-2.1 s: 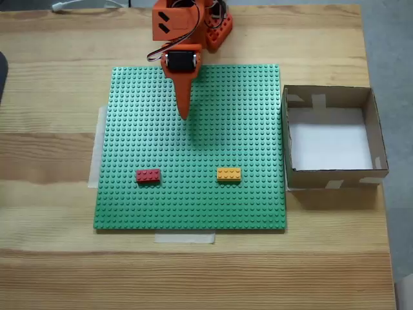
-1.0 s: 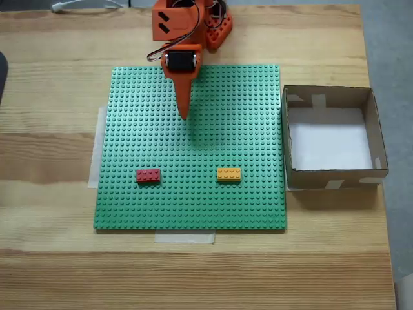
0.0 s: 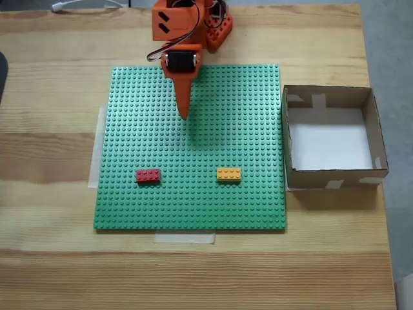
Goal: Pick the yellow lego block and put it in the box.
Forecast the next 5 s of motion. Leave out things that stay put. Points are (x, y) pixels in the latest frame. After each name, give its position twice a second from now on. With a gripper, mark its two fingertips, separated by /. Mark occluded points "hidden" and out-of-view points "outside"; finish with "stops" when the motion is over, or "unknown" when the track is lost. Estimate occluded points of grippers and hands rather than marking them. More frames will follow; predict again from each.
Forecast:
orange gripper: (184, 118)/(185, 116) (184, 118)/(185, 116) (184, 118)/(185, 116) (184, 118)/(185, 116) (184, 118)/(185, 116) (184, 117)/(185, 115) (185, 109)/(185, 107) (180, 95)/(181, 93) (179, 89)/(180, 87) (185, 105)/(185, 99) (197, 129)/(196, 116)

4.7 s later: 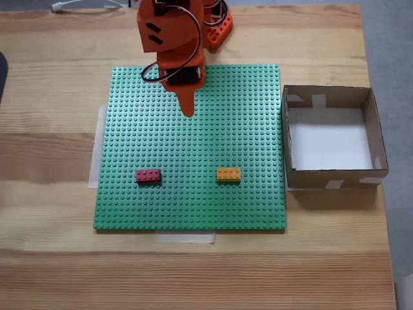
orange gripper: (188, 116)/(188, 107) (203, 139)/(201, 123) (211, 158)/(209, 138) (214, 171)/(212, 150) (214, 176)/(213, 155) (219, 180)/(217, 159) (230, 183)/(226, 162) (230, 186)/(228, 165) (231, 189)/(228, 168) (231, 186)/(228, 169) (226, 183)/(224, 170)

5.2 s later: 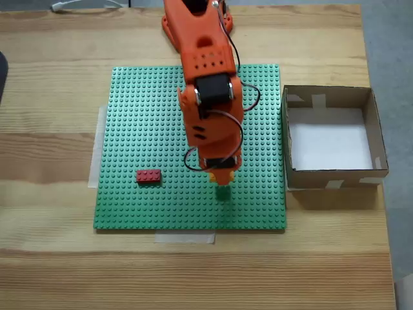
yellow lego block: (221, 175) (223, 138) (272, 87) (315, 64) (329, 73) (335, 93) (337, 120) (337, 138) (336, 144) stops
orange gripper: (223, 184)/(221, 170) (226, 146)/(223, 134) (281, 92)/(272, 82) (325, 67)/(312, 60) (339, 77)/(325, 69) (345, 97)/(331, 89) (347, 124)/(333, 116) (347, 144)/(334, 135) (345, 149)/(333, 140) stops

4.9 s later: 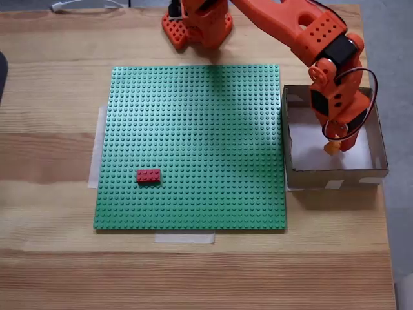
yellow lego block: (334, 145) (341, 151) stops
orange gripper: (344, 150)/(331, 141) (353, 145)/(338, 134) (352, 129)/(341, 123) (322, 109)/(317, 106) (245, 118)/(243, 116) (179, 125)/(179, 123) (179, 117)/(180, 116) (184, 119)/(185, 117) stops

